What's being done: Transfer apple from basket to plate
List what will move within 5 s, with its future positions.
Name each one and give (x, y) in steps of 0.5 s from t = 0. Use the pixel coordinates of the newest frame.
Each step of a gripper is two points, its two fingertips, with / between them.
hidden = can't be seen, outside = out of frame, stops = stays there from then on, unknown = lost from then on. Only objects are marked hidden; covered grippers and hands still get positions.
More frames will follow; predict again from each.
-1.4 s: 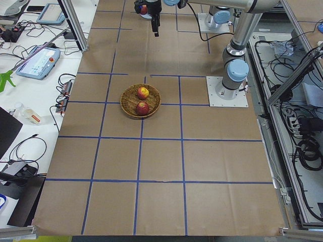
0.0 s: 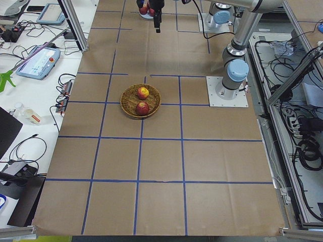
red-yellow apple: (143, 93) (143, 93) (143, 93) (143, 93) (143, 93) (143, 93) (143, 93) (143, 93) (143, 93) (143, 93) (143, 83)
robot's left gripper: (158, 33)/(160, 24) (158, 37)/(159, 28) (151, 54)/(152, 44) (145, 65)/(149, 55) (139, 76)/(145, 65) (135, 88)/(143, 78) (138, 94)/(145, 84) (142, 96)/(149, 86) (141, 97)/(148, 87) (141, 99)/(147, 91) (138, 94)/(142, 89)

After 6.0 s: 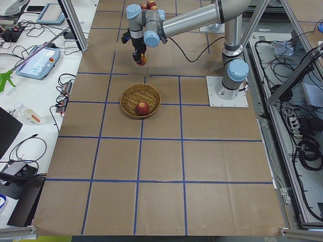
red-yellow apple: (141, 59) (143, 51) (145, 46) (147, 46) stops
robot's left gripper: (140, 65)/(143, 60) (144, 55)/(146, 50) (145, 49)/(147, 45) (146, 50)/(148, 45) (148, 50)/(151, 46) (149, 51)/(151, 47) (148, 52)/(151, 47) (146, 51)/(151, 44) (146, 50)/(150, 43) (144, 48)/(148, 40) (139, 40)/(144, 32)

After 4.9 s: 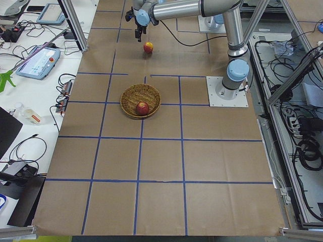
robot's left gripper: (140, 42)/(145, 35) (140, 36)/(144, 27) (144, 34)/(146, 25) (149, 40)/(150, 30) stops
robot's right gripper: outside outside outside (154, 3)/outside (146, 26)/(148, 19) (146, 40)/(147, 33) (148, 48)/(149, 41) (149, 52)/(150, 44) (148, 52)/(148, 45) (145, 48)/(146, 44) (143, 31)/(143, 27)

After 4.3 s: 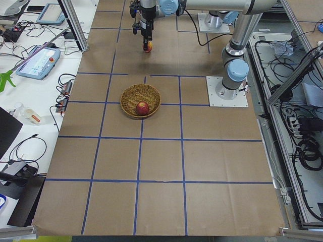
robot's right gripper: (147, 51)/(147, 46) (143, 39)/(143, 35) (141, 15)/(142, 11) outside outside (149, 4)/(149, 0) (149, 5)/(149, 1) outside outside outside outside

